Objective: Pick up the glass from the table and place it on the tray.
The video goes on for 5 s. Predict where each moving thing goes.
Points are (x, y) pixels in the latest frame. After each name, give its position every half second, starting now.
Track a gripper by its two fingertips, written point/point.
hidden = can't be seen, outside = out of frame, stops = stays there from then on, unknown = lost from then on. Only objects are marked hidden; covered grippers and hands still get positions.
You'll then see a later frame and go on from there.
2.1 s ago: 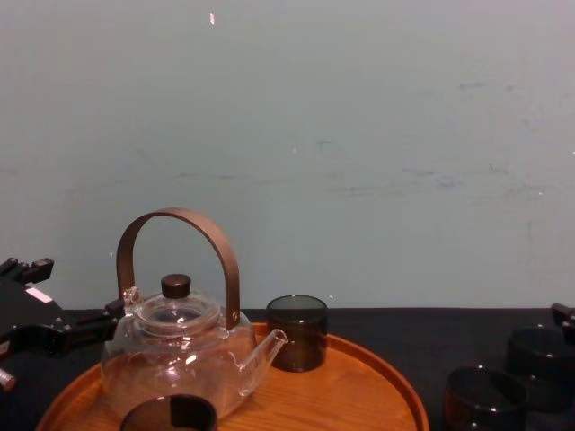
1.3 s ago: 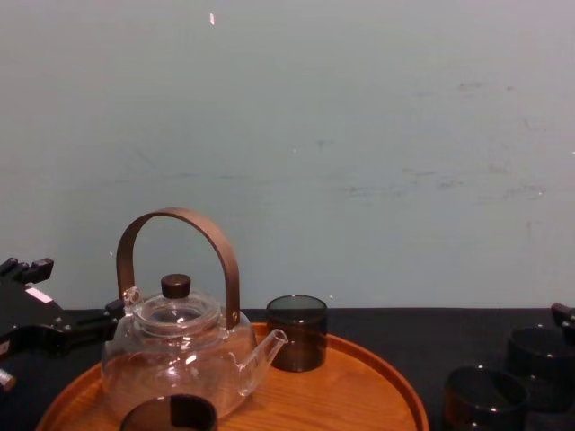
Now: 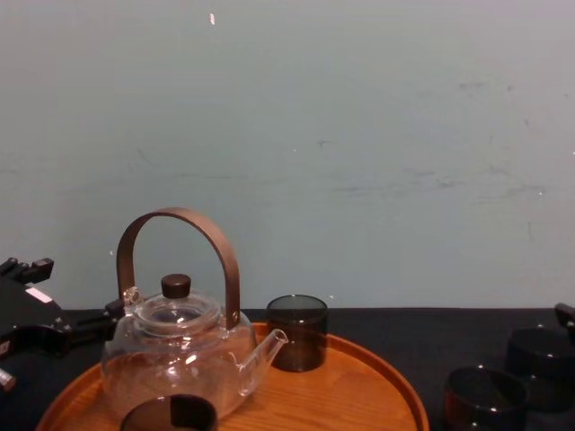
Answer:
right gripper: (559, 312)/(573, 280) (553, 329)/(573, 295) (513, 371)/(573, 332) (502, 394)/(566, 356) (492, 417)/(556, 379) (488, 429)/(553, 397) (485, 429)/(549, 400) (469, 429)/(535, 395) (456, 423)/(521, 386) (446, 415)/(507, 382) (445, 413)/(501, 382)

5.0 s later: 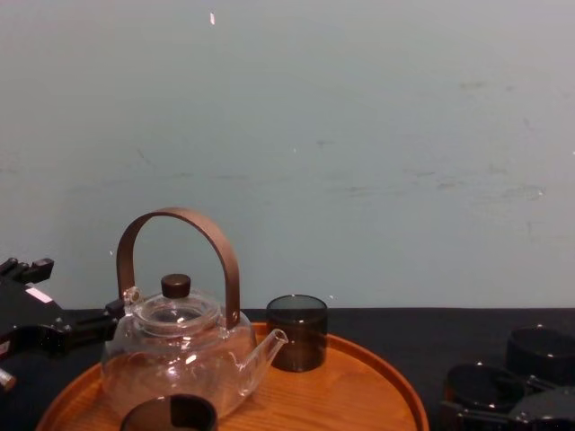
smoky dark glass cup: (483, 404) (483, 404) (483, 400) (444, 395) (405, 391) (370, 392) (342, 401) (313, 410) (294, 418) (291, 425) (289, 428)
right gripper: (445, 413)/(501, 382) (446, 412)/(501, 382) (448, 407)/(501, 376) (408, 404)/(463, 372) (367, 402)/(425, 367) (332, 405)/(391, 369) (305, 415)/(363, 380) (277, 425)/(335, 391) (258, 429)/(315, 403) (254, 429)/(310, 415) (253, 429)/(309, 420)

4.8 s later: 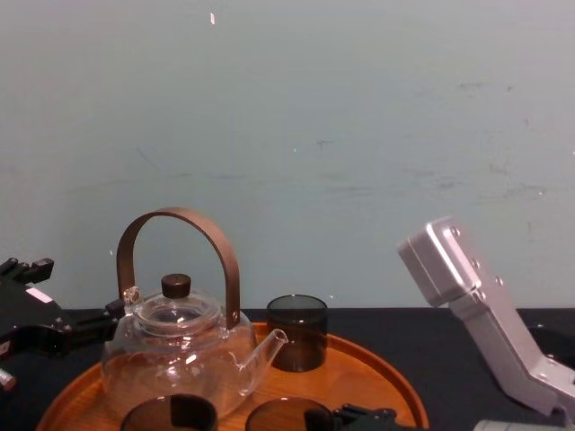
right gripper: (253, 429)/(310, 420) (252, 429)/(308, 420) (252, 429)/(313, 423) (256, 429)/(322, 413) (291, 420)/(355, 385) (337, 401)/(399, 361) (374, 386)/(434, 341) outside outside outside outside

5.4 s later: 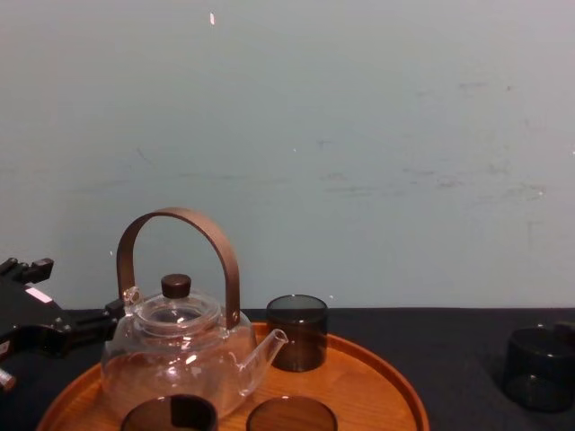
right gripper: (559, 332)/(573, 313) (533, 332)/(573, 315) (517, 330)/(572, 317) (514, 338)/(569, 323) (515, 329)/(570, 313) (516, 320)/(570, 303) (516, 303)/(571, 287) (527, 305)/(573, 289) (533, 313)/(573, 298) (528, 326)/(573, 311) (519, 337)/(572, 323)

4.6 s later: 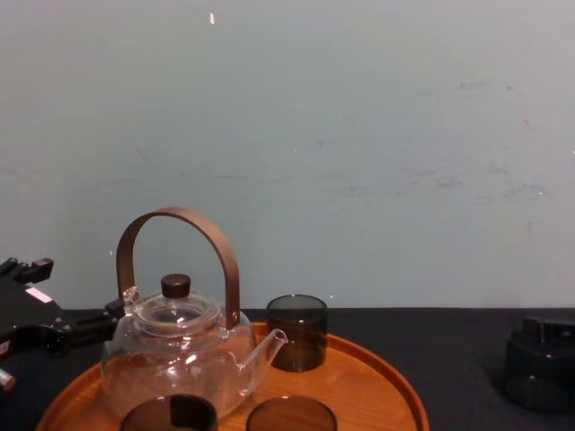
smoky dark glass cup: (542, 369) (542, 369) (539, 370) (535, 366) (528, 356) (521, 346) (493, 333) (436, 317) (382, 319) (365, 336) (358, 351)
right gripper: (526, 329)/(573, 313) (517, 339)/(571, 325) (512, 346)/(567, 333) (506, 348)/(562, 333) (501, 339)/(556, 323) (496, 330)/(549, 312) (470, 318)/(522, 299) (413, 302)/(464, 281) (358, 303)/(409, 282) (340, 321)/(389, 299) (332, 336)/(381, 314)

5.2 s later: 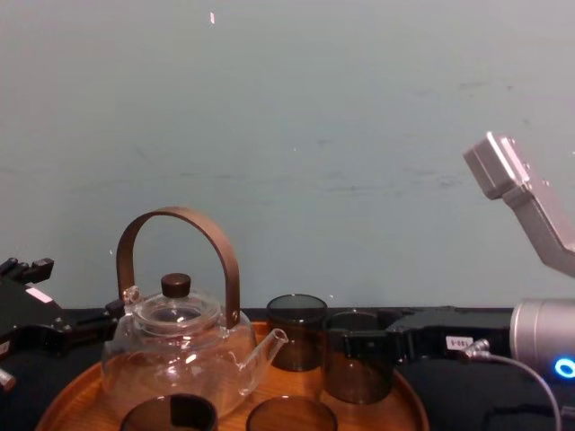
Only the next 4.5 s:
smoky dark glass cup: (358, 356) (359, 358) (356, 369) (352, 381) stops
right gripper: (332, 341)/(381, 320) (332, 343)/(382, 321) (336, 335)/(388, 312) (340, 327)/(394, 303) (421, 300)/(474, 280) (498, 283)/(546, 266) (552, 305)/(573, 287) (568, 324)/(573, 305) stops

